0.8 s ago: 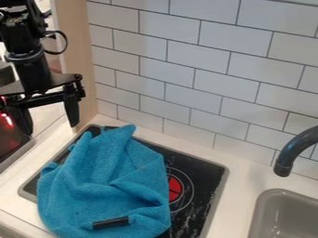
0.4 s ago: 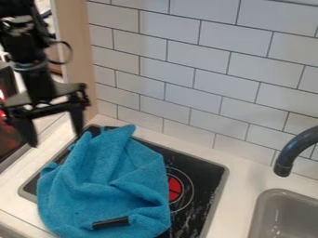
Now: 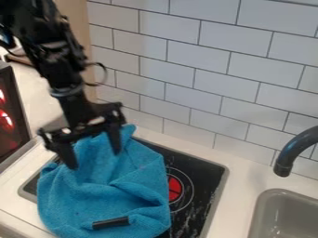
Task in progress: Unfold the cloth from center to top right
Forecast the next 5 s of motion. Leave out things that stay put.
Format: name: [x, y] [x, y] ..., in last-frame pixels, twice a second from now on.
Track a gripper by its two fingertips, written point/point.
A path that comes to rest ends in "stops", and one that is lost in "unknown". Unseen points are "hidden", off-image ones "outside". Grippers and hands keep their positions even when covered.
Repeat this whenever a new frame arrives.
blue cloth: [105, 187] [105, 187] [105, 187] [107, 187] [110, 188] [114, 188] [118, 189] stops
black robot gripper: [73, 168]/[117, 154] [102, 185]/[142, 174] [116, 188]/[149, 180] [135, 187]/[147, 183] [159, 186]/[170, 183] [183, 185]/[194, 183] [208, 184]/[218, 183] [210, 192]/[224, 192] [206, 192]/[231, 194] [195, 178]/[238, 182] [191, 161]/[237, 165]

